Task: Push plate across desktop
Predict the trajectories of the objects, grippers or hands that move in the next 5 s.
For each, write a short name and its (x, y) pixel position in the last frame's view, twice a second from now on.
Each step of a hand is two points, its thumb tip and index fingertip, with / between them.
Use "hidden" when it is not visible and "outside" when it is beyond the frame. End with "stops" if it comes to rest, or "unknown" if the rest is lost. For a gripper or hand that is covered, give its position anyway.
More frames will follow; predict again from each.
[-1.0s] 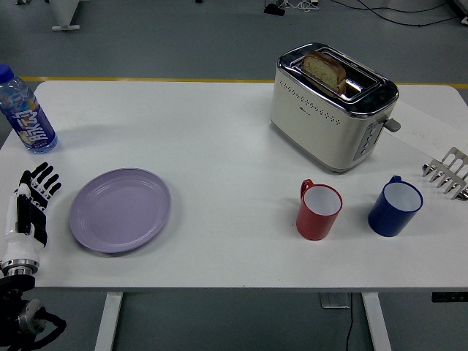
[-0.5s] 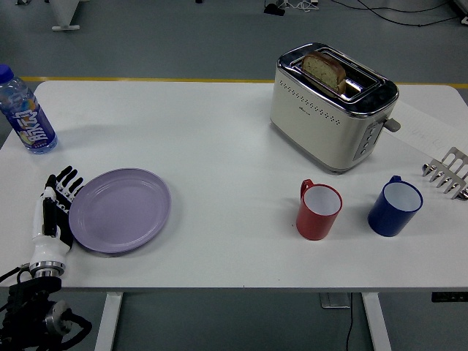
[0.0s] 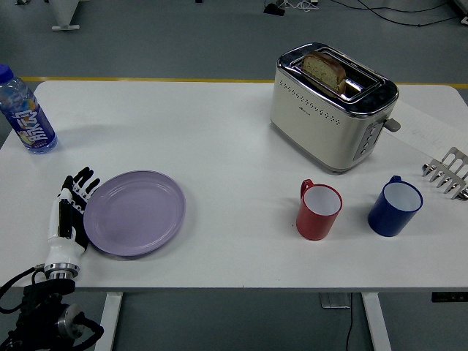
purple plate: (135, 214) (160, 214) (181, 215) (196, 218) (211, 218) (229, 220) (241, 220) (246, 220) stops
black and white robot hand: (69, 177)/(88, 168) (95, 175)/(114, 166) (117, 172)/(136, 163) (134, 174)/(152, 165) (149, 176)/(168, 167) (165, 180)/(185, 172) (173, 182)/(193, 173) (147, 169)/(168, 160) (82, 144)/(105, 138) (41, 135)/(65, 132) (26, 137)/(51, 136)

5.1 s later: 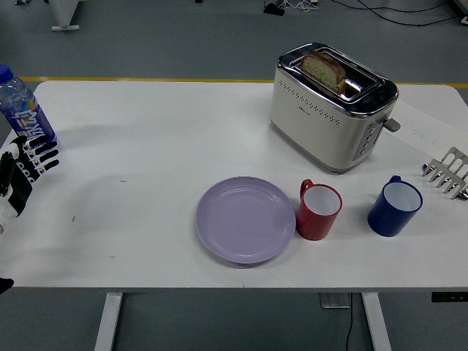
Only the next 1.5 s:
black and white robot hand: (23, 137)/(48, 137) (21, 138)/(47, 138) (13, 135)/(40, 135) (10, 129)/(37, 129)

